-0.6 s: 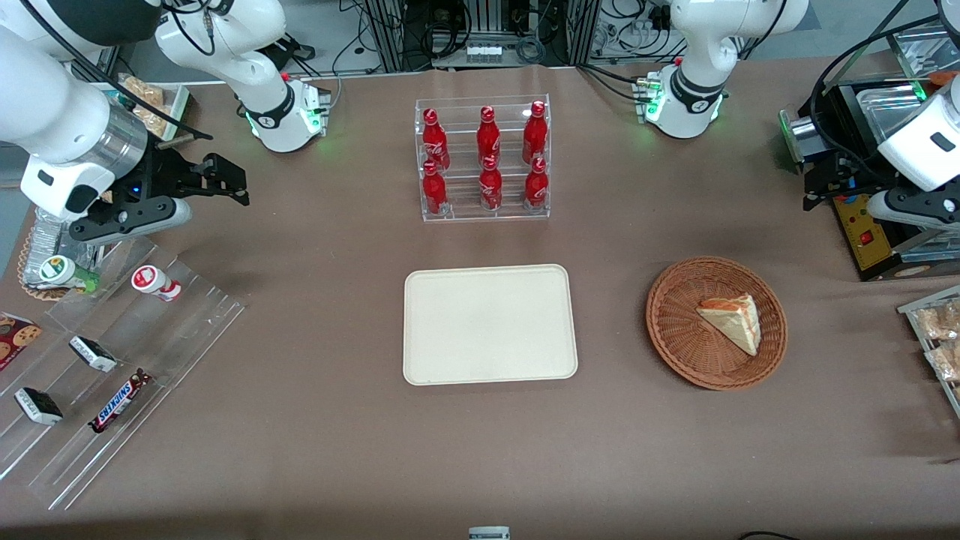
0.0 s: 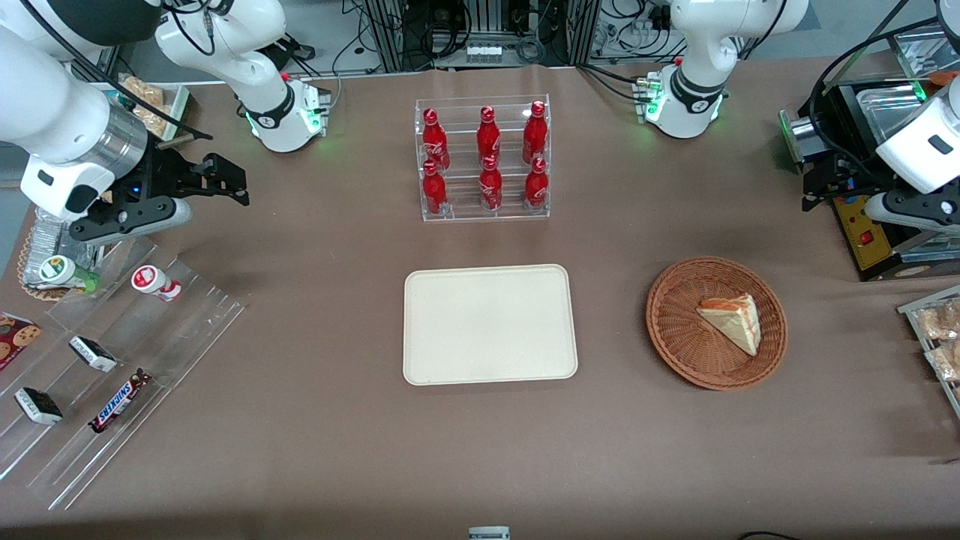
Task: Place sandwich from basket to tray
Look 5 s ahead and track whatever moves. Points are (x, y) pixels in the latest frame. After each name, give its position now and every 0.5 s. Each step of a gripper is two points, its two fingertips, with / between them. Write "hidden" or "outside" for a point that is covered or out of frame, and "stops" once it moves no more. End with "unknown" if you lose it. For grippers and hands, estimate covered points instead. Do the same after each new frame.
triangular sandwich: (734, 321) (734, 321) (734, 321) (734, 321) (733, 322) (718, 326) (639, 337) (545, 339) (493, 331) stops
gripper: (806, 206)/(870, 217) (795, 216)/(856, 226) (744, 281)/(794, 289) (729, 304)/(770, 295) (733, 326)/(750, 295) (732, 322)/(739, 310) (639, 328)/(647, 322) (507, 322)/(513, 320) (487, 313)/(493, 312) (472, 313)/(498, 307) (498, 293)/(545, 280)

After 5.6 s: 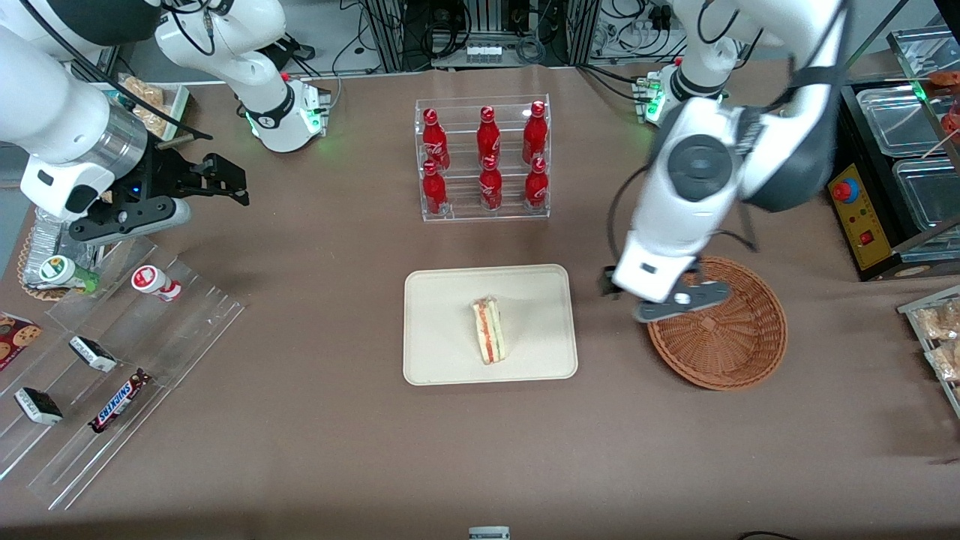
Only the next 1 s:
gripper: (617, 295)/(667, 281) (737, 257)/(793, 251) (809, 204)/(872, 207)

